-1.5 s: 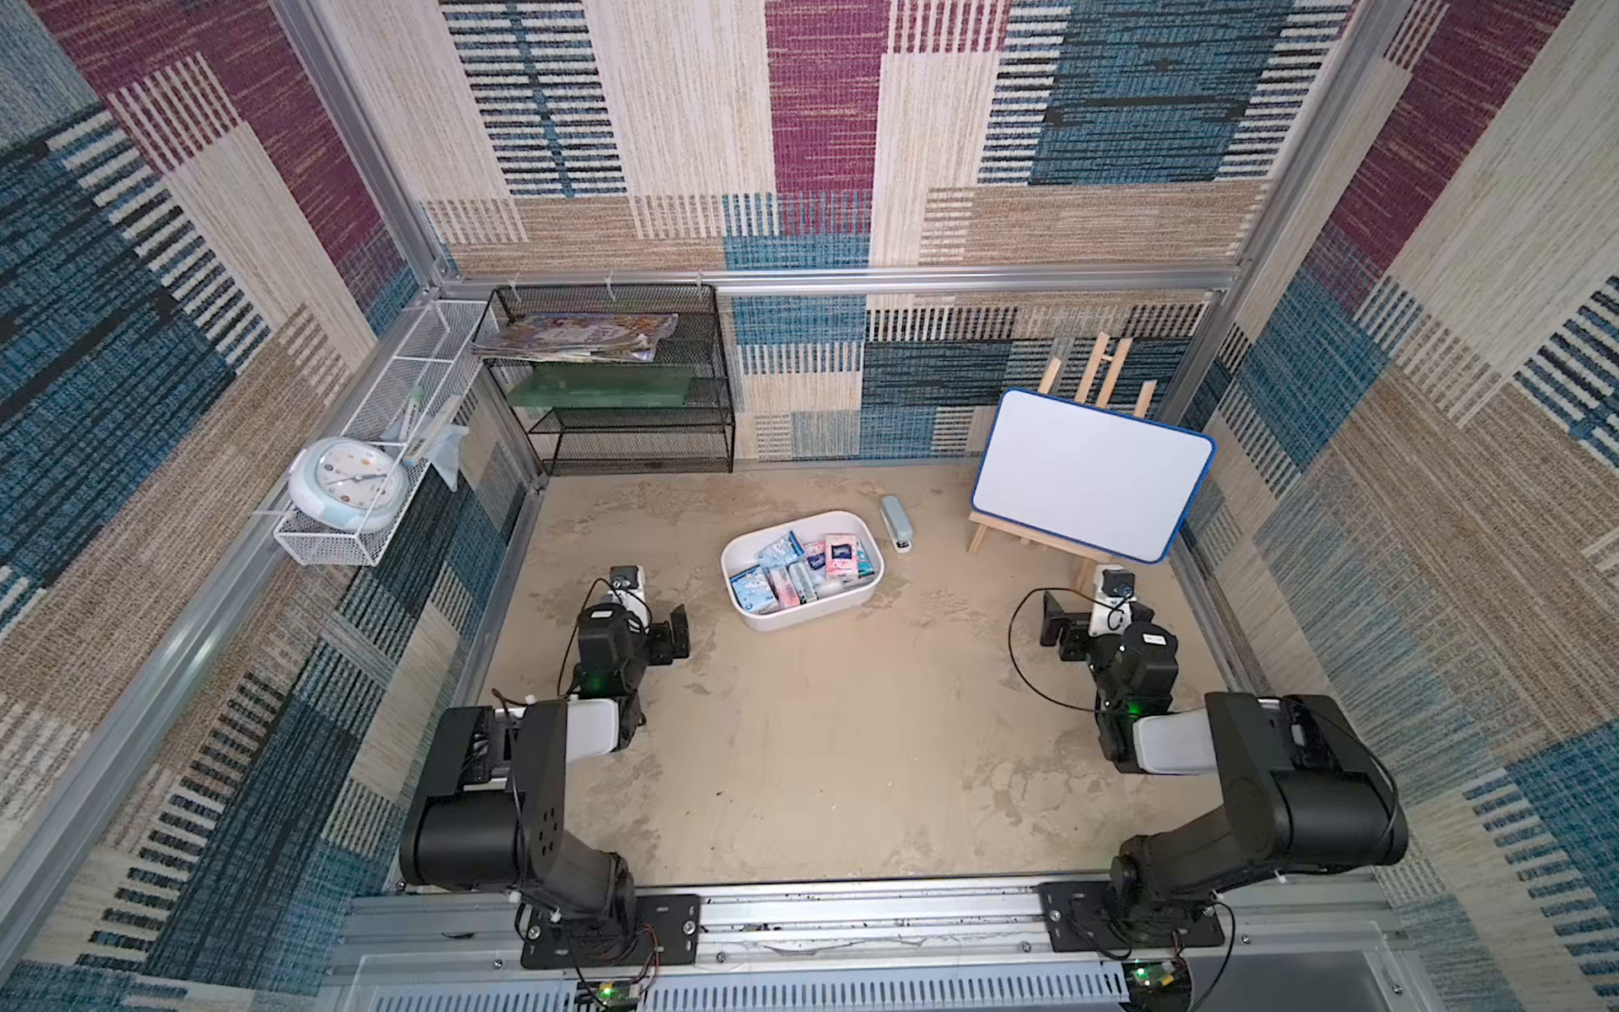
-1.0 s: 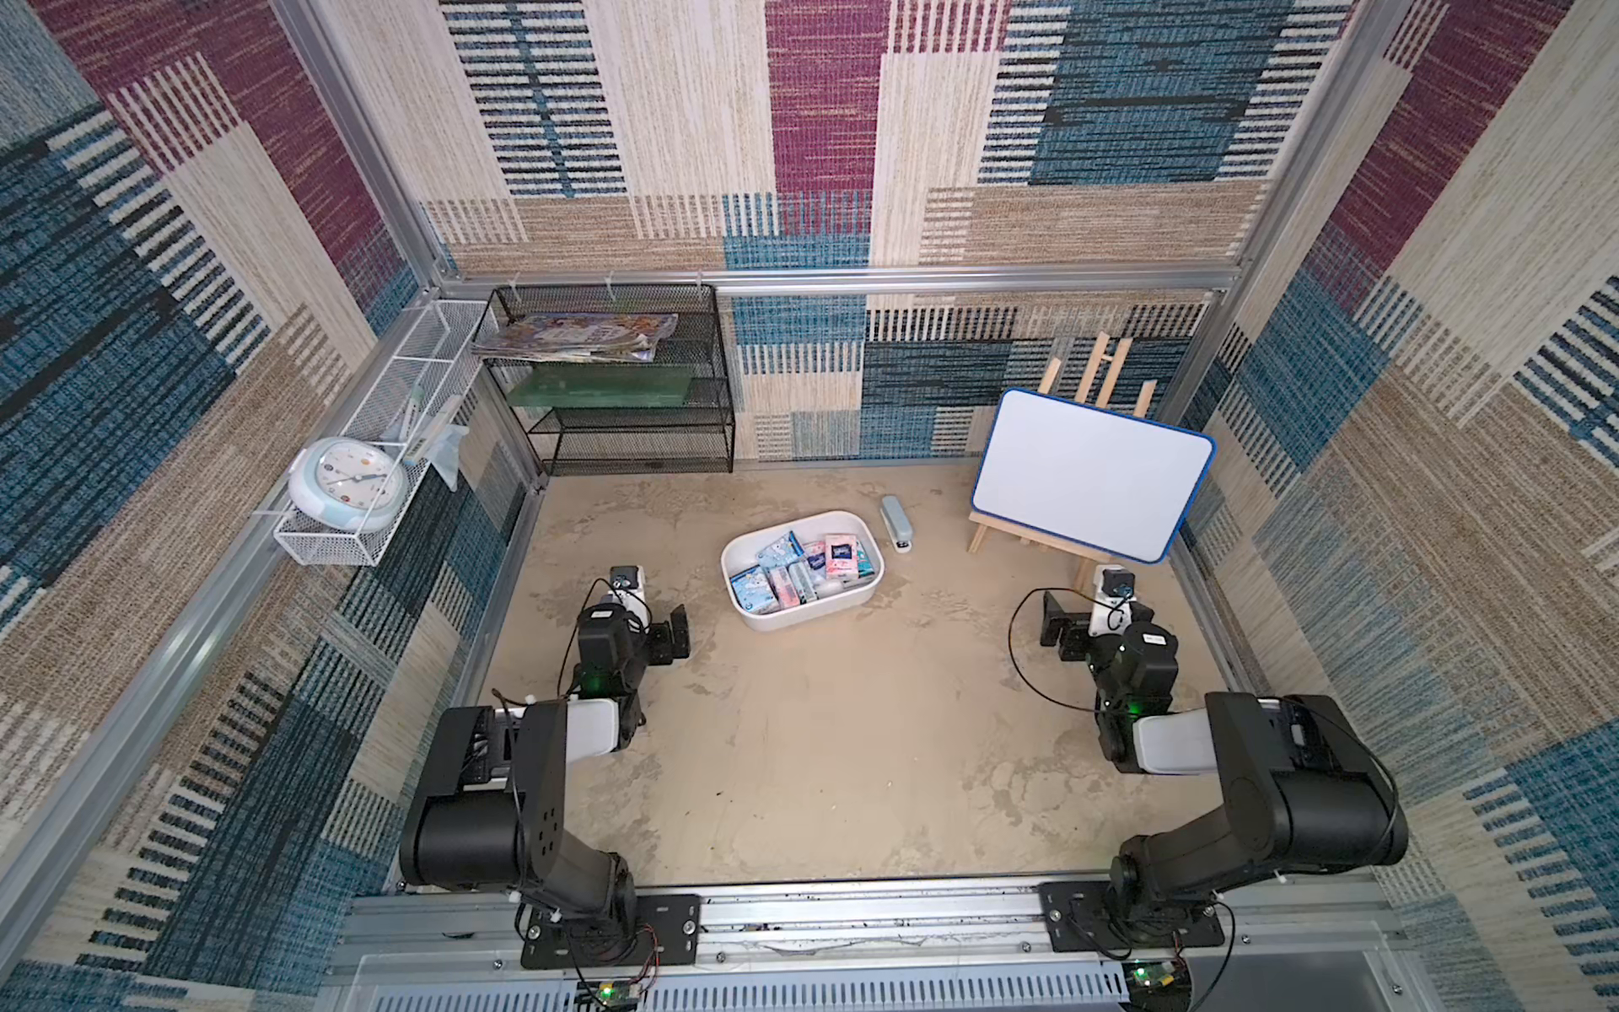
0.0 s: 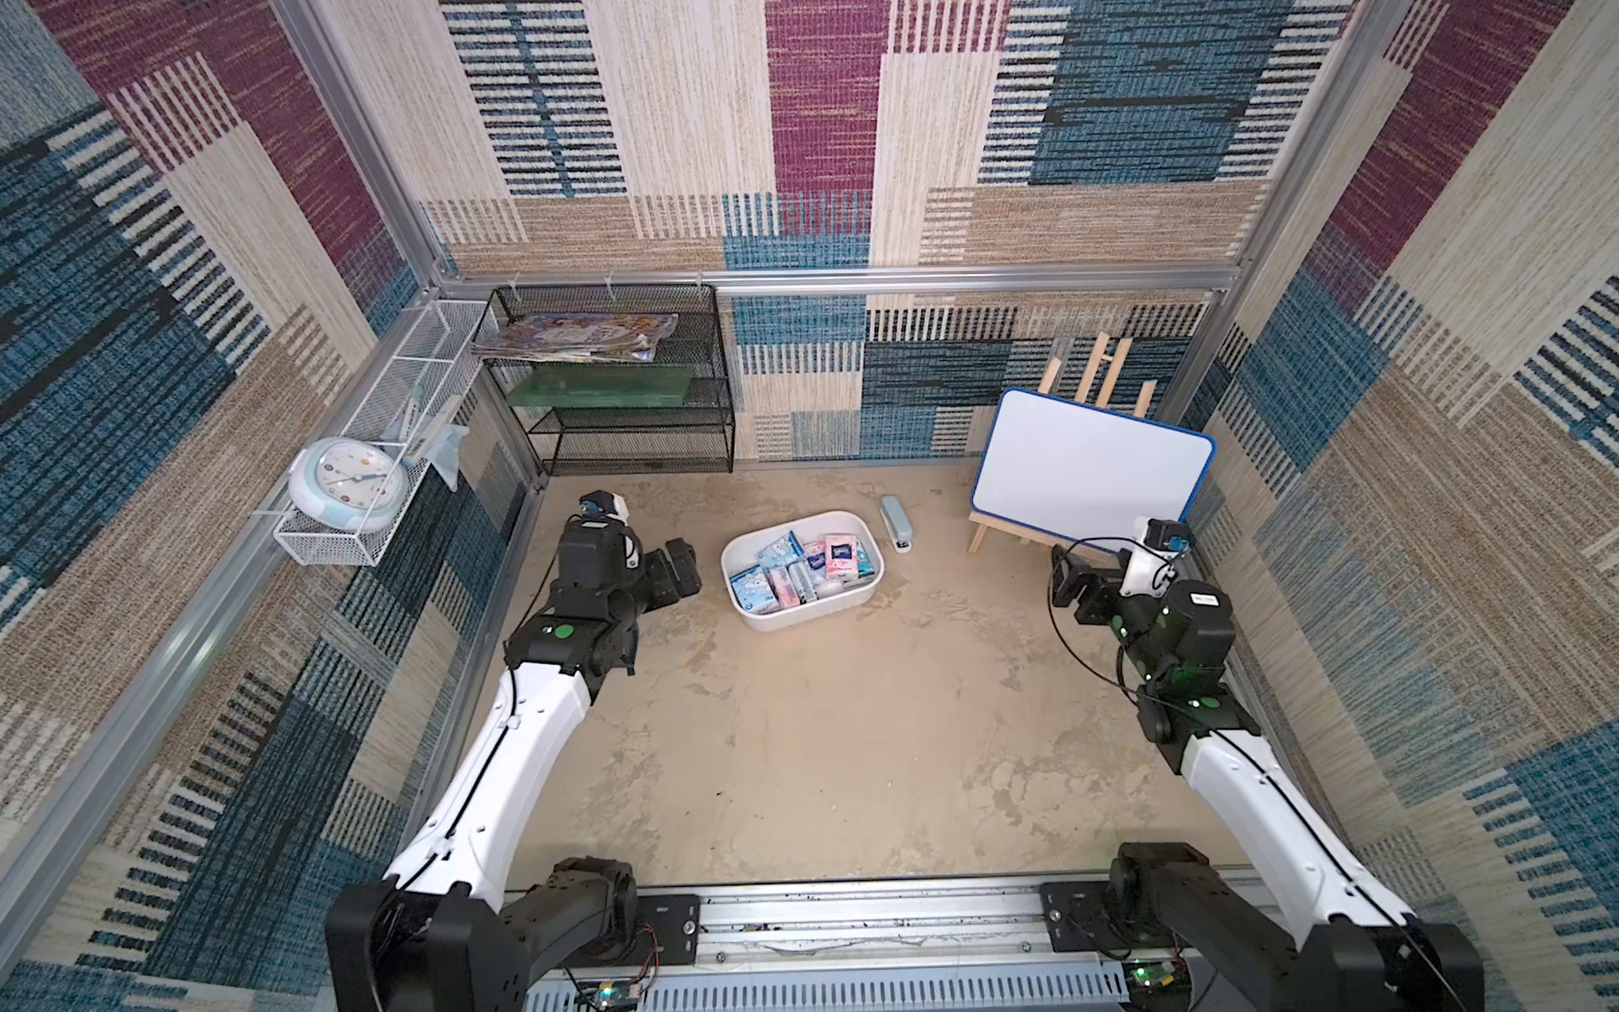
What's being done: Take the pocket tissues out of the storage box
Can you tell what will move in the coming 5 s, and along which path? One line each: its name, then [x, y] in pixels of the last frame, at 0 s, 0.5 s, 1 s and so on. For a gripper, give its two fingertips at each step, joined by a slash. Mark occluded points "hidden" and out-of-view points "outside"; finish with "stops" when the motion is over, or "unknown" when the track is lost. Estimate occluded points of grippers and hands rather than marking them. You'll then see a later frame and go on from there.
robot's left gripper: [629, 572]/[693, 552] [764, 557]/[826, 549] [818, 552]/[871, 551] [824, 553]/[868, 557] [830, 562]/[860, 567] [830, 552]/[854, 555] [777, 591]/[803, 592] [713, 656]/[739, 656] [694, 696]/[719, 693] [704, 701]/[728, 700] [700, 696]/[731, 695]
robot's right gripper: [1056, 548]/[1119, 553] [1031, 579]/[1087, 592] stops

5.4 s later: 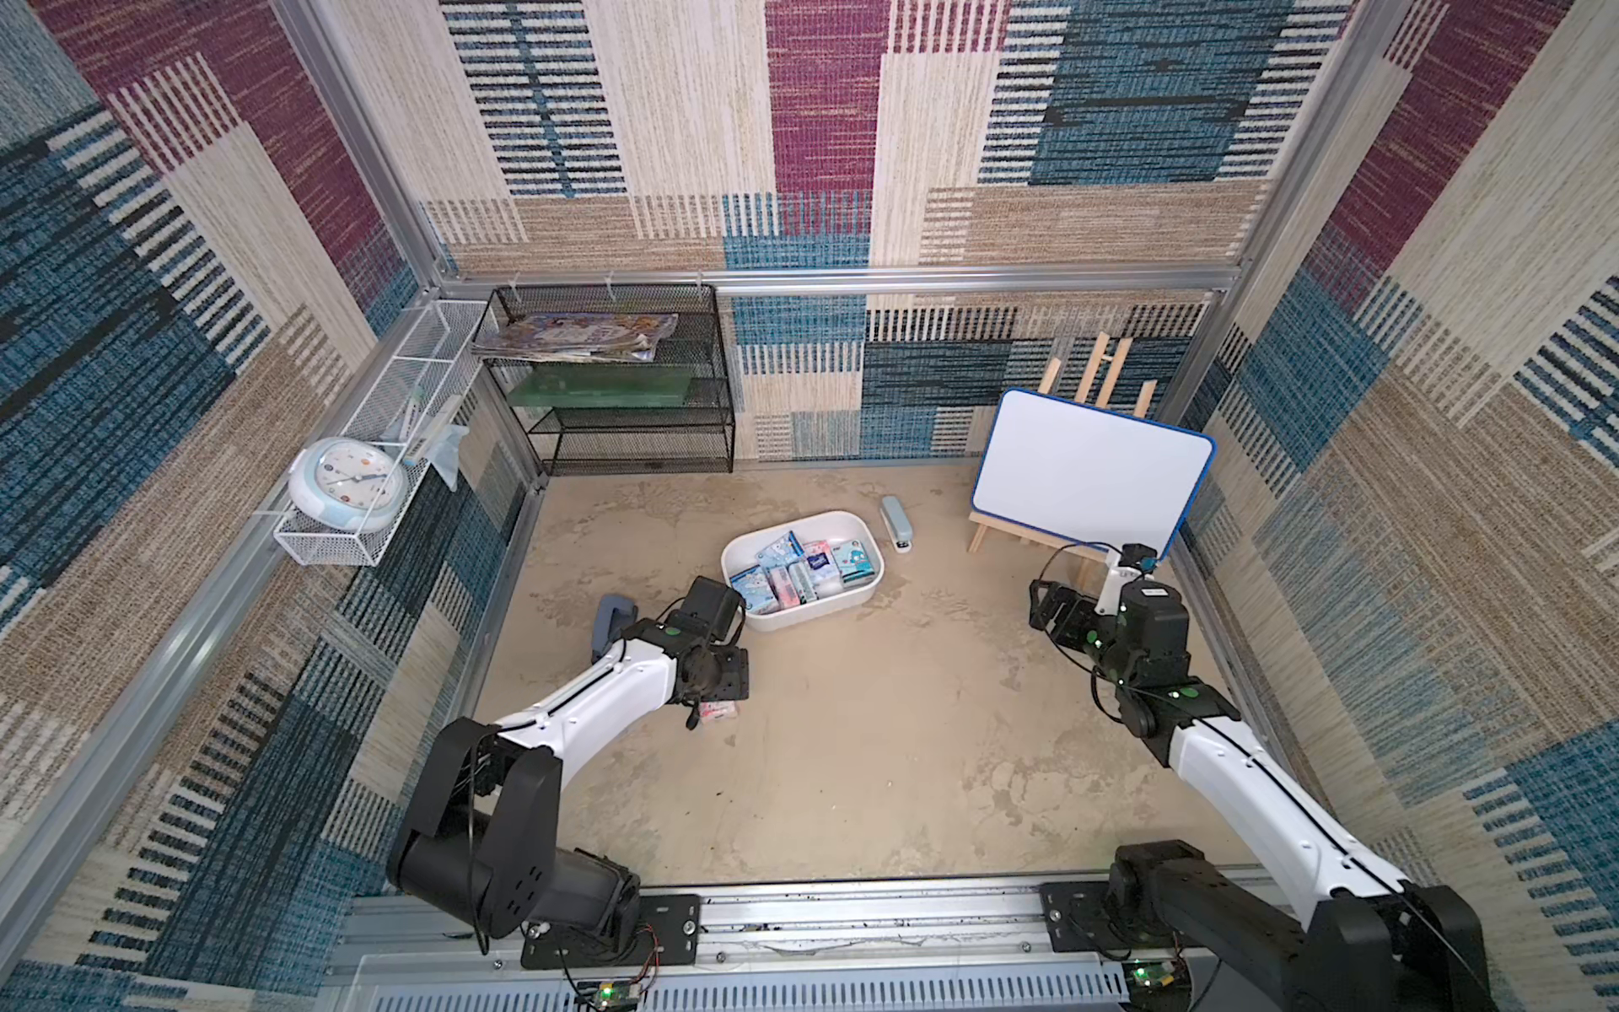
pink tissue pack: [782, 587] [782, 587] [782, 587] [782, 587] [782, 587] [782, 587] [782, 587] [782, 587] [780, 585] [781, 617] [789, 679]
robot's left gripper: [687, 684]/[737, 681] [684, 637]/[748, 632] [707, 595]/[767, 586] [744, 562]/[791, 554] [768, 577]/[799, 572] [771, 587]/[797, 583] [773, 593]/[799, 589] [776, 595]/[801, 592] [782, 582]/[794, 580] [778, 606]/[791, 602] [781, 682]/[793, 678]
robot's right gripper: [1034, 583]/[1090, 604] [1034, 582]/[1091, 603] [1034, 583]/[1090, 605] [1032, 585]/[1088, 607] [1033, 585]/[1089, 607] [1030, 585]/[1086, 607] [1029, 582]/[1085, 604] [1029, 580]/[1085, 602] [1027, 580]/[1083, 601] [1020, 575]/[1074, 592] [992, 594]/[1043, 605]

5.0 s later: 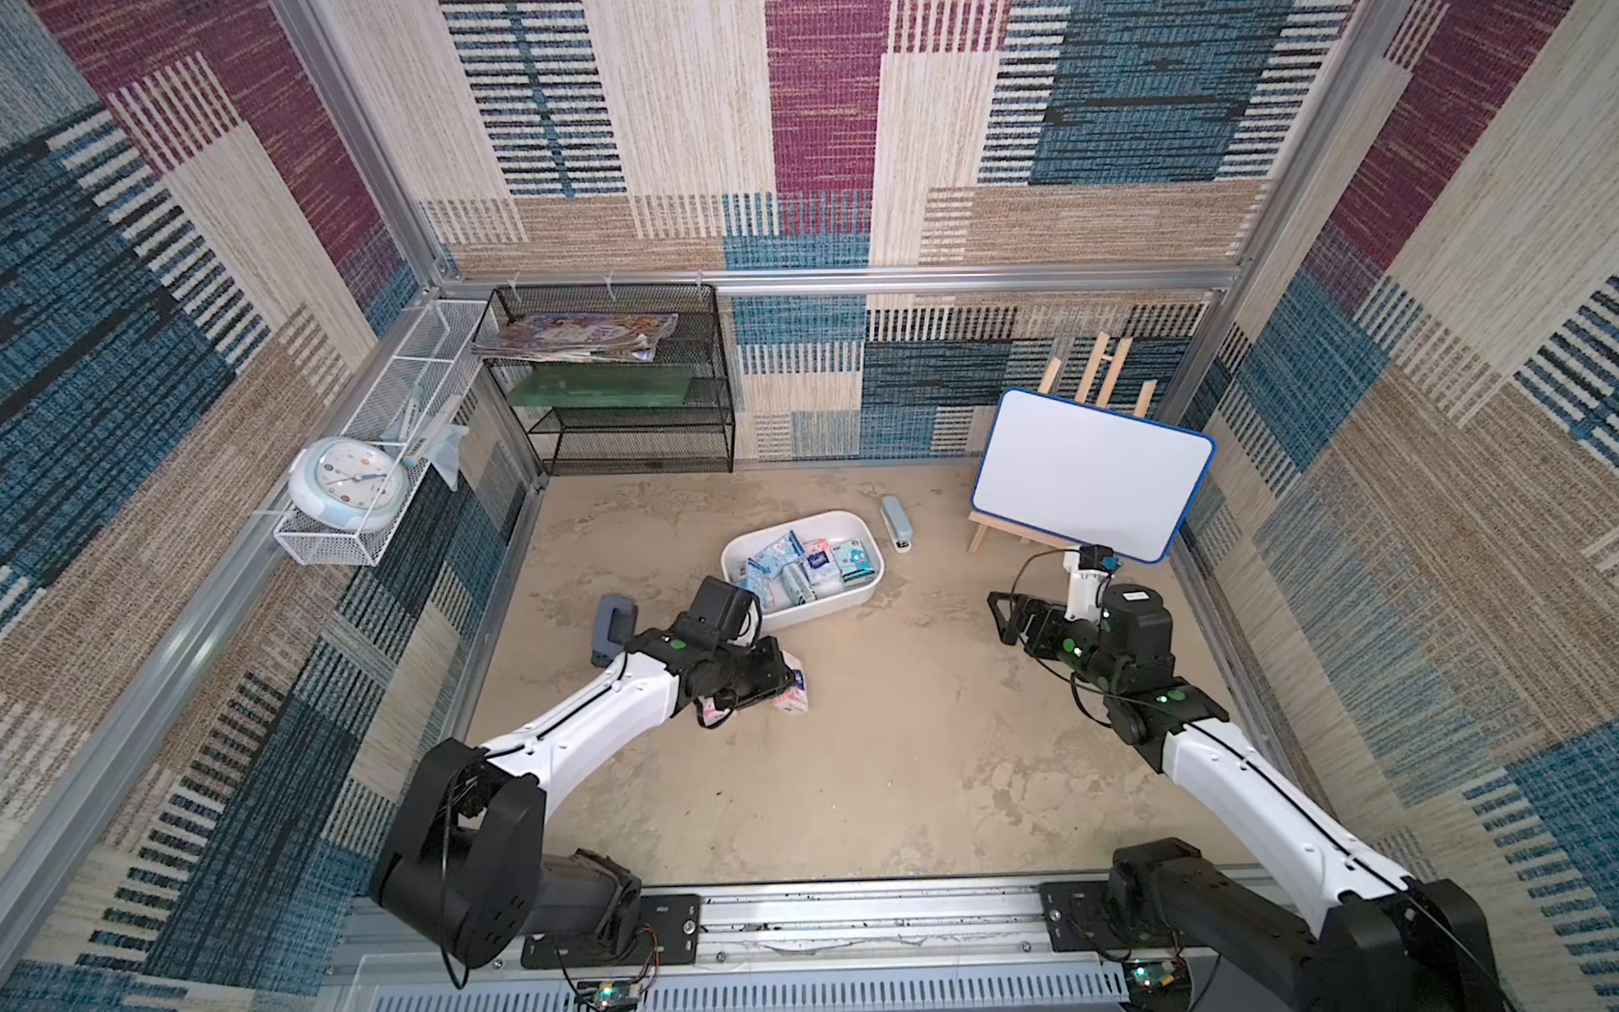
robot's left gripper: [782, 685]/[793, 680] [795, 685]/[806, 680] [802, 686]/[813, 682] [796, 687]/[810, 682] [774, 686]/[804, 678] [739, 667]/[780, 660] [676, 673]/[742, 664] [665, 677]/[732, 667] [659, 677]/[727, 667] [661, 673]/[729, 661] [674, 649]/[739, 632]
robot's right gripper: [991, 596]/[1042, 606] [986, 603]/[1035, 614] [986, 603]/[1035, 615] [986, 602]/[1035, 614] [983, 597]/[1035, 610] [929, 580]/[975, 587] [830, 557]/[869, 551] [788, 566]/[820, 555] [784, 580]/[804, 572] [793, 573]/[802, 569] [821, 559]/[830, 558]

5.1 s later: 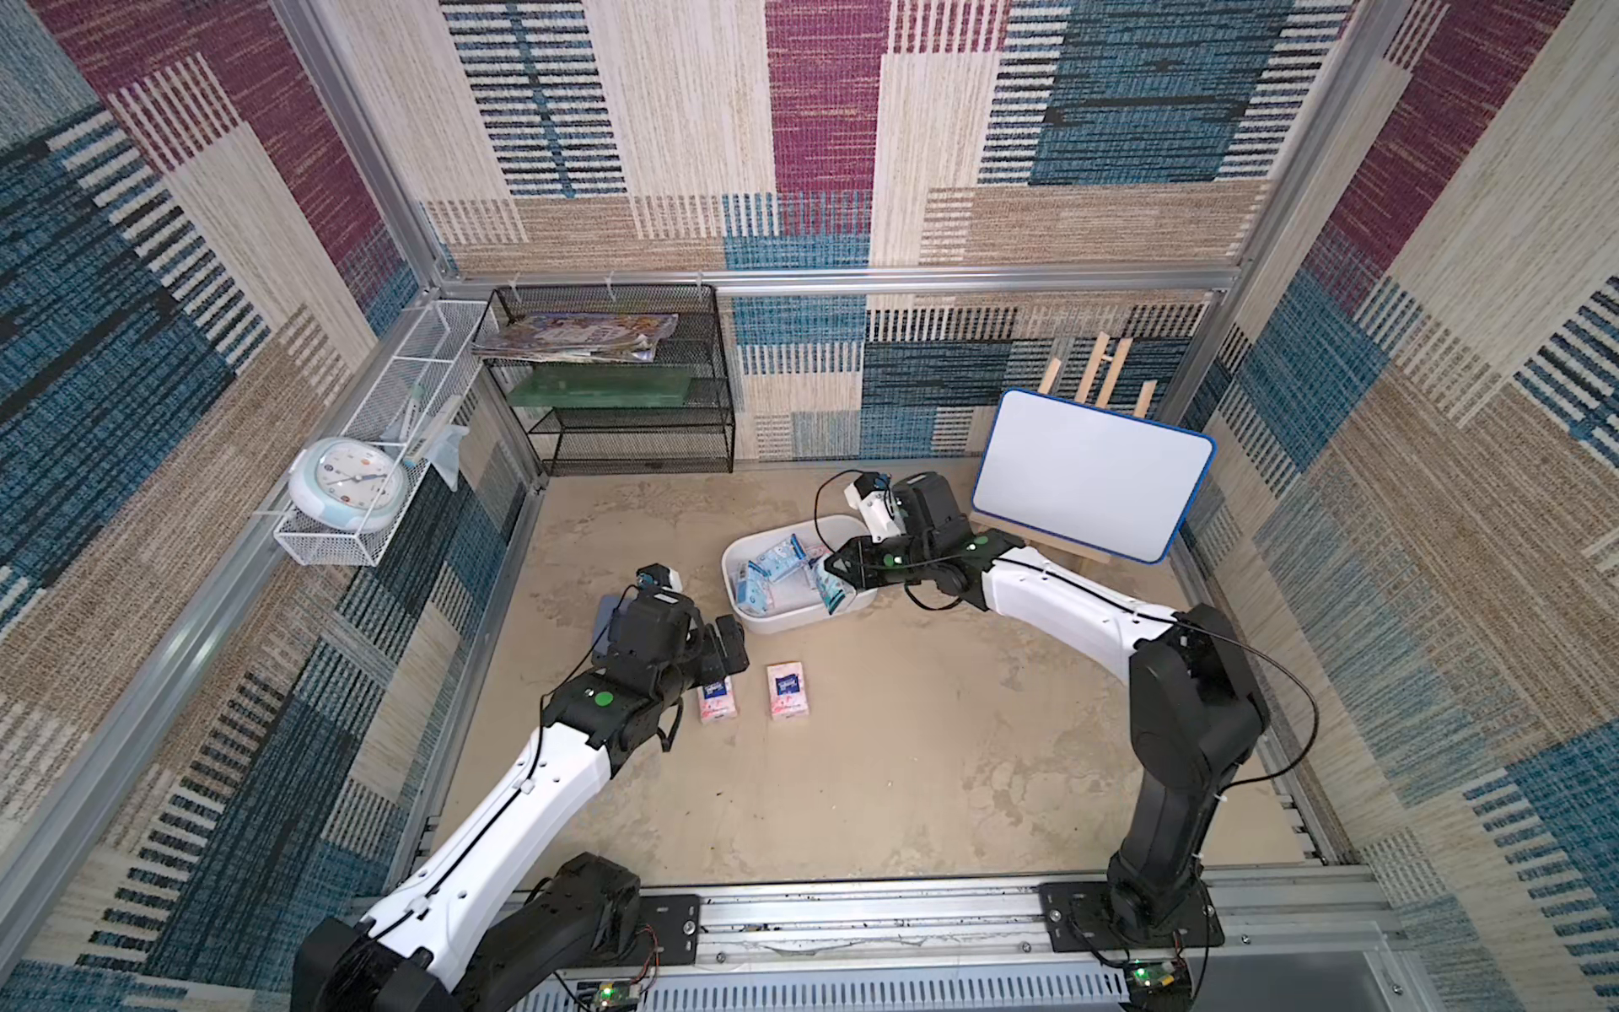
teal tissue pack: [827, 584] [863, 653] [865, 672] stops
robot's right gripper: [826, 566]/[834, 565] [863, 635]/[870, 636] [868, 654]/[874, 656] [862, 658]/[868, 662] [859, 660]/[867, 664] [862, 639]/[881, 646] [829, 579]/[857, 585] [766, 563]/[799, 572] [733, 567]/[770, 578] stops

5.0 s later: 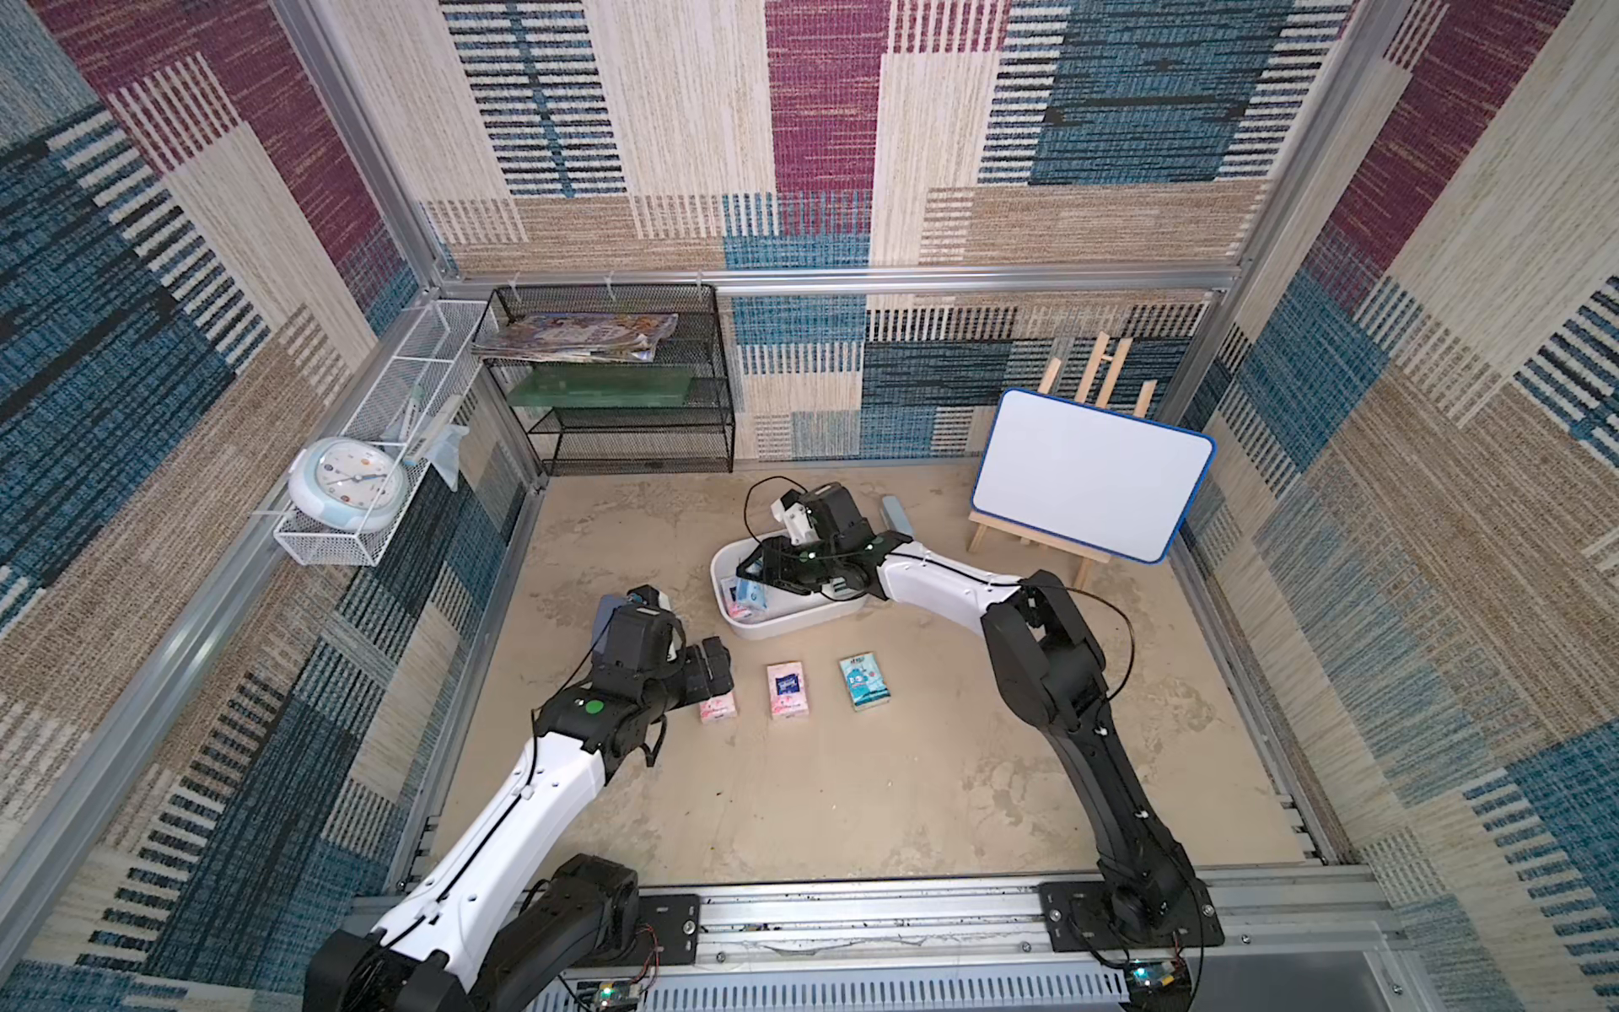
light blue tissue pack: [749, 587] [803, 585] [895, 615] [935, 649] [946, 665] stops
robot's left gripper: [663, 674]/[727, 655] [663, 657]/[726, 638] [665, 647]/[728, 627] [667, 640]/[730, 621] [667, 641]/[730, 622] [671, 622]/[734, 607] [692, 594]/[754, 586] [731, 549]/[784, 564] [752, 540]/[793, 568] stops
robot's right gripper: [736, 572]/[758, 579] [775, 561]/[799, 564] [877, 598]/[905, 600] [920, 641]/[950, 641] [925, 659]/[959, 658] [918, 640]/[961, 639] [931, 588]/[983, 588] [973, 556]/[1034, 564] [989, 540]/[1046, 549] [1001, 538]/[1059, 546] [1004, 538]/[1063, 547]

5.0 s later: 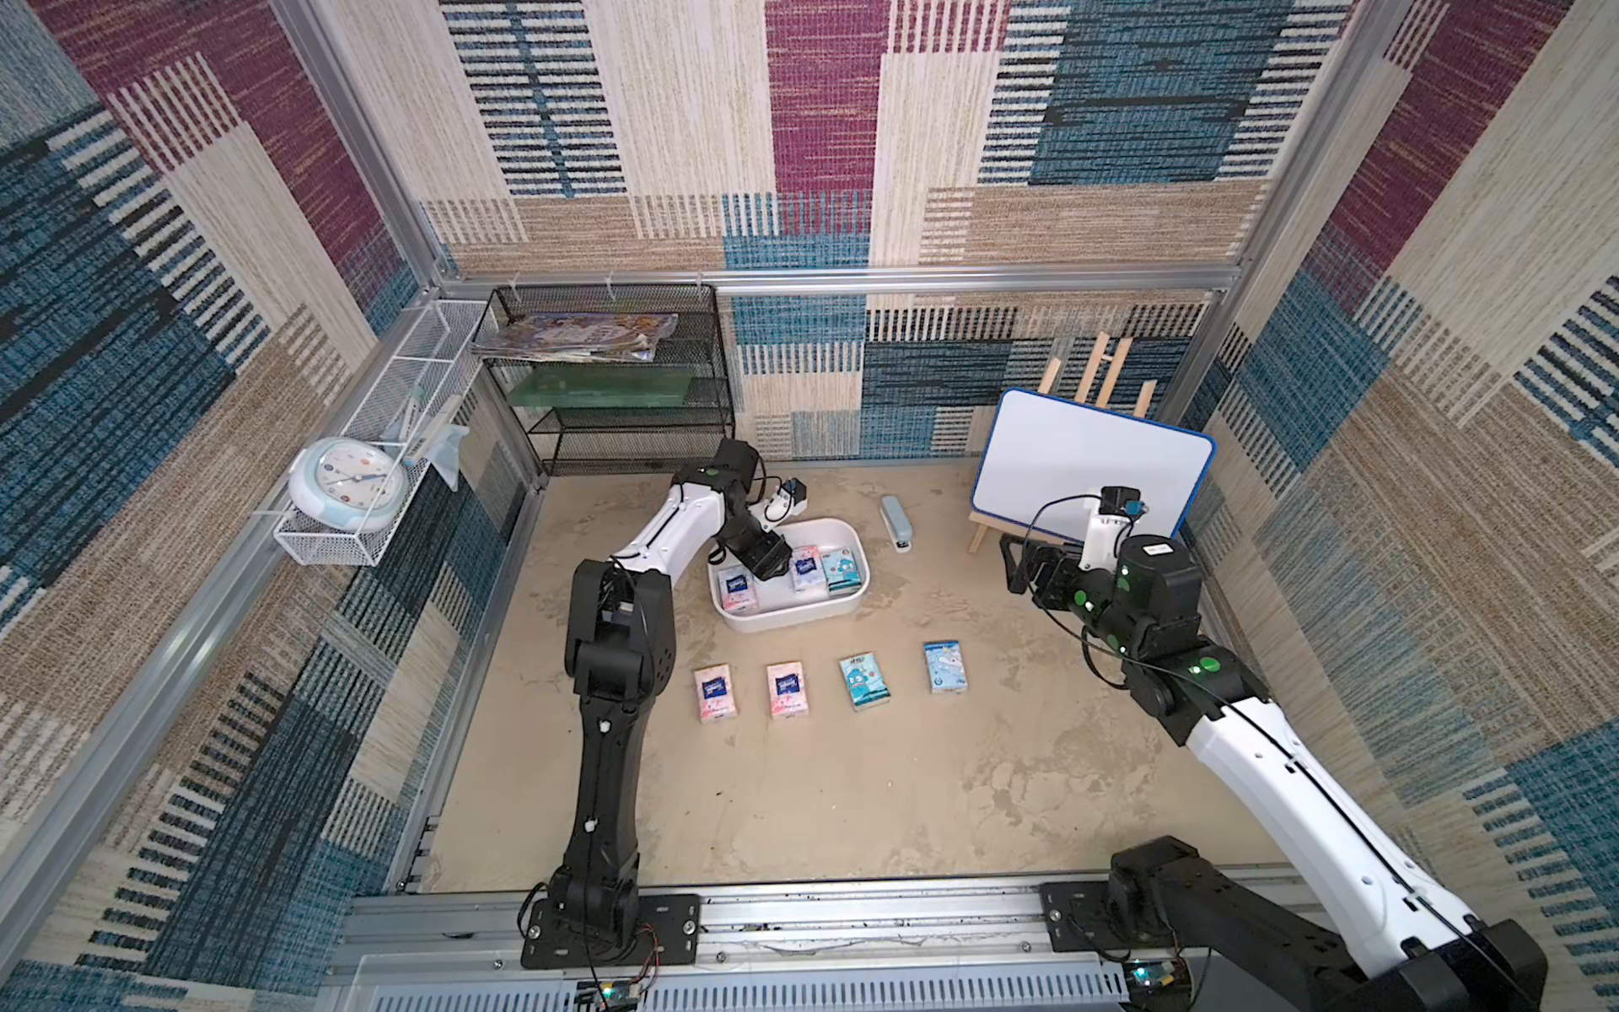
light blue tissue pack: hidden hidden hidden [772, 574] [769, 579] [758, 570] [733, 623] [708, 704] [703, 761] [710, 786] [715, 787]
robot's left gripper: [759, 546]/[787, 572] [781, 561]/[799, 577] [767, 548]/[794, 577] [776, 550]/[803, 580] [785, 562]/[802, 579] [778, 545]/[794, 560] [749, 598]/[770, 606] [703, 681]/[728, 680] [695, 746]/[720, 740] [703, 770]/[728, 762] [706, 772]/[735, 764]
robot's right gripper: [1004, 538]/[1063, 547] [996, 541]/[1055, 550] [990, 537]/[1048, 546] [993, 537]/[1051, 545] [994, 537]/[1052, 545] [993, 543]/[1051, 551] [996, 549]/[1055, 559] [996, 561]/[1056, 572] [996, 564]/[1056, 576] stops

